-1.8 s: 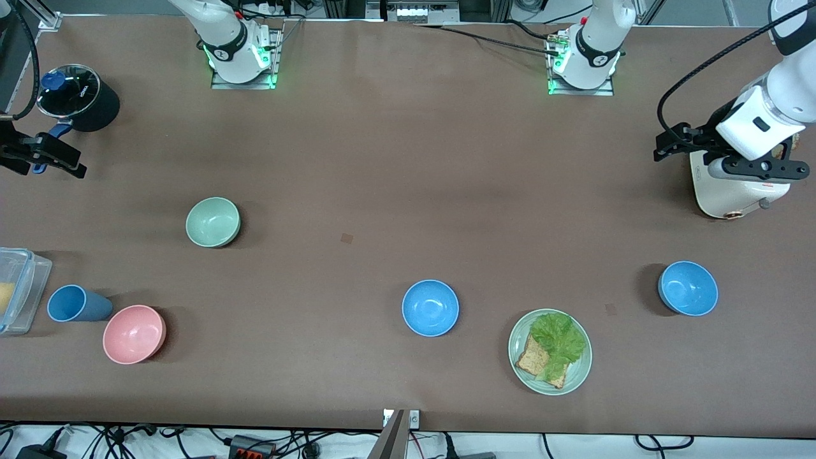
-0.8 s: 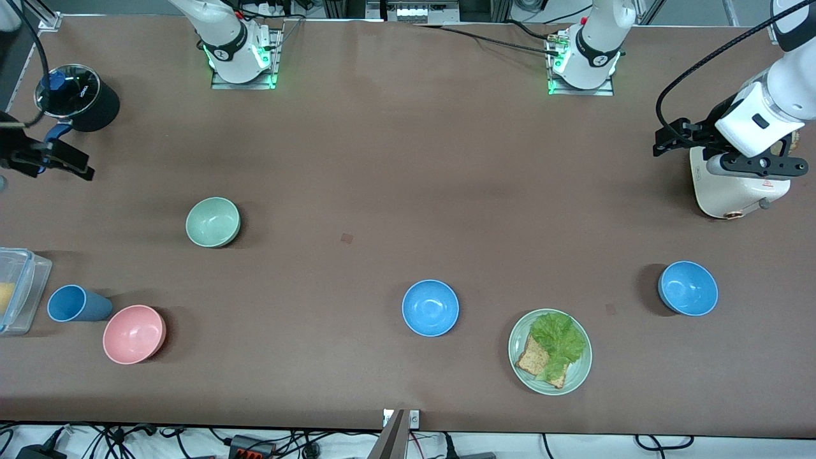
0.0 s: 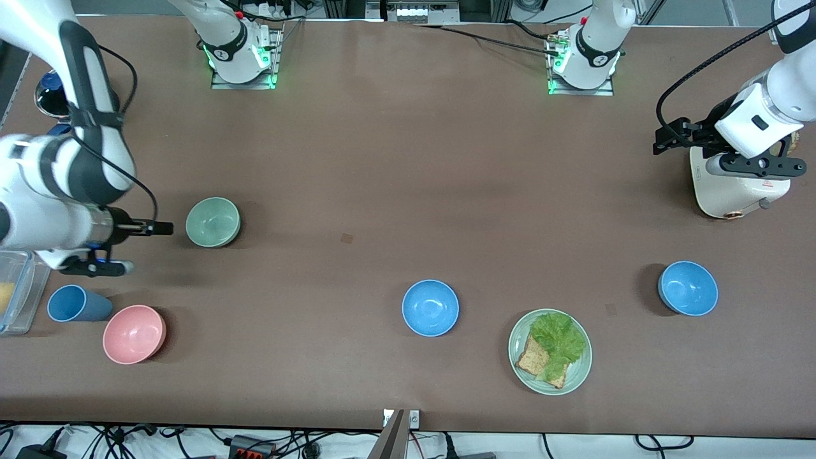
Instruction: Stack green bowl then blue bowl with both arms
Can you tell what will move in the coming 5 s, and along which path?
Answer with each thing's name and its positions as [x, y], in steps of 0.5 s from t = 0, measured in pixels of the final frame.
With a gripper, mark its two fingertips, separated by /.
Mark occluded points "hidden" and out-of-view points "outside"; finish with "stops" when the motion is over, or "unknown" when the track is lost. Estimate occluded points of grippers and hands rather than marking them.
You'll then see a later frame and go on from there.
green bowl: [213, 222] [213, 222] [213, 222] [270, 216] [329, 211] [381, 210] [408, 212] stops
blue bowl: [689, 288] [689, 288] [689, 288] [689, 288] [689, 288] [689, 288] [689, 288] [689, 288] [689, 288] [682, 270] [663, 252]
robot's left gripper: [655, 151]/[701, 154] [657, 151]/[703, 154] [670, 160]/[714, 160] [726, 234]/[766, 229] [711, 269]/[750, 272] [698, 277]/[736, 280] [700, 273]/[737, 276] [705, 275]/[736, 277] [701, 279]/[725, 281] [702, 280]/[707, 281] [687, 260]/[689, 260]
robot's right gripper: [132, 227]/[169, 229] [169, 229]/[202, 230] [185, 224]/[200, 224] [203, 226]/[204, 226] [287, 221]/[288, 221] [364, 208]/[366, 208] [382, 210]/[386, 210] [343, 207]/[374, 211] [233, 233]/[275, 239] [154, 231]/[197, 242] [58, 225]/[103, 232]

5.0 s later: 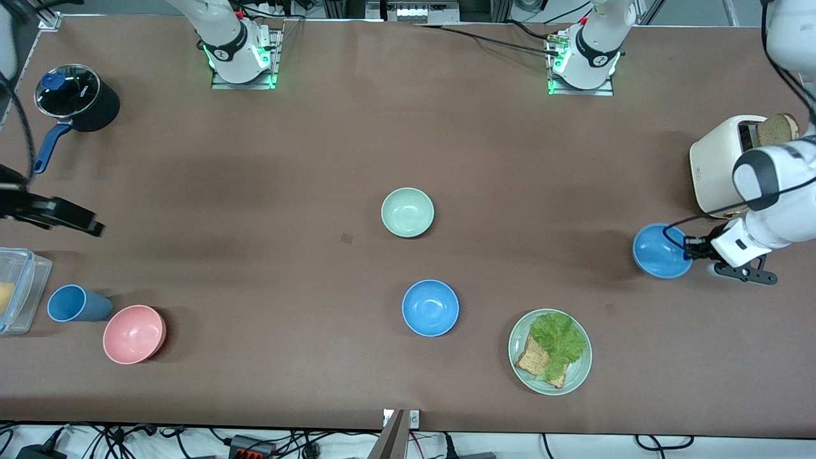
blue bowl: [663, 251] [606, 209] [508, 194] [441, 190] [416, 194] [407, 201] [407, 208] stops
robot's left gripper: [686, 259]/[688, 259] [643, 215]/[645, 215] [520, 183]/[522, 183] [454, 183]/[456, 182] [439, 190]/[440, 190] [431, 200]/[433, 200] [430, 208]/[437, 208] [431, 213]/[453, 210] [471, 220]/[503, 218] [538, 231]/[579, 236] [612, 227]/[652, 234]
robot's right gripper: [55, 225]/[101, 231] [14, 209]/[65, 212] [19, 201]/[70, 203] [36, 185]/[86, 187] [42, 179]/[91, 180] [41, 179]/[91, 181] [40, 179]/[90, 181] [47, 180]/[97, 181] stops

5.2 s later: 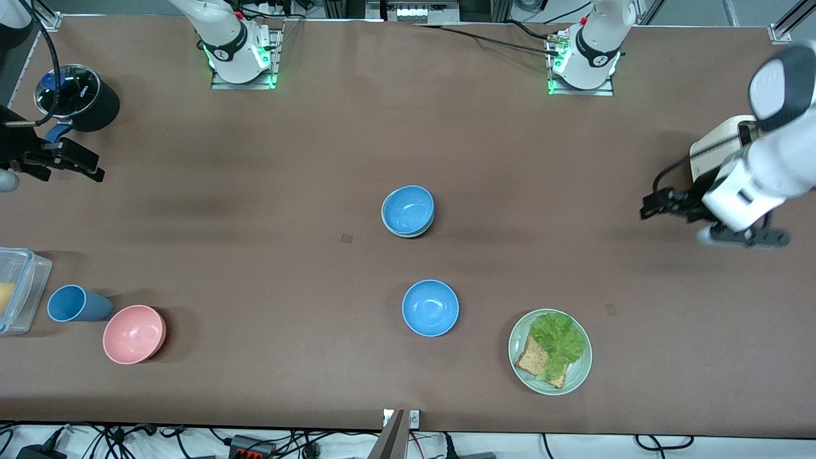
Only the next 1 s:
robot's left gripper: [641, 216]/[683, 220] [665, 156]/[714, 157] [632, 153]/[680, 156]

